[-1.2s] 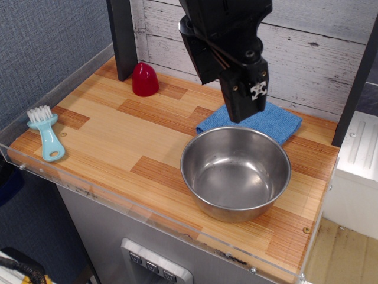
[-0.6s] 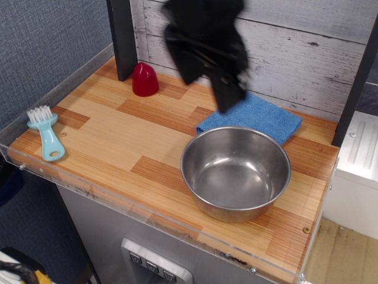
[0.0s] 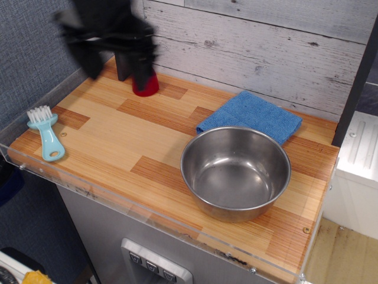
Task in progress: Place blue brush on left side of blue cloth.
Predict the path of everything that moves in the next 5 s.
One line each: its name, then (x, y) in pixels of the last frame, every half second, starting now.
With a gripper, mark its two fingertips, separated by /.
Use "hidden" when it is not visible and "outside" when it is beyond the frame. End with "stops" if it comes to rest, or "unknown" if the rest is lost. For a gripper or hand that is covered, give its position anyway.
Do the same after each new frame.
light blue brush: (47, 133) (47, 133) (47, 133) (47, 133) (47, 133) (46, 131) (46, 129) (47, 120) (65, 95) (109, 55) (180, 60)
black robot gripper: (94, 78)/(141, 89) (56, 98)/(106, 101) (38, 121)/(87, 120) (24, 133)/(72, 132) (7, 144)/(54, 141) (20, 141)/(59, 138) (31, 138)/(57, 137) (37, 128)/(58, 128) (57, 103)/(78, 103) (100, 62)/(121, 64) (171, 66)/(191, 71)

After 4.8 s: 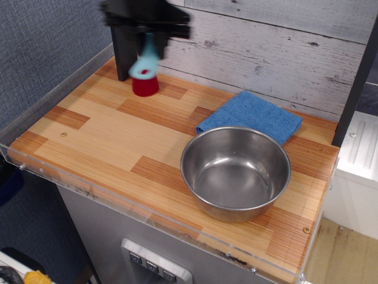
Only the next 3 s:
light blue brush: (149, 48) (214, 78) (221, 101) (220, 110) (224, 116) stops
black robot gripper: (141, 55)/(160, 59) (205, 82)/(224, 89) (212, 102)/(229, 110) (209, 113)/(230, 121) (209, 121)/(236, 130) (201, 113)/(234, 123) (189, 79)/(226, 91)

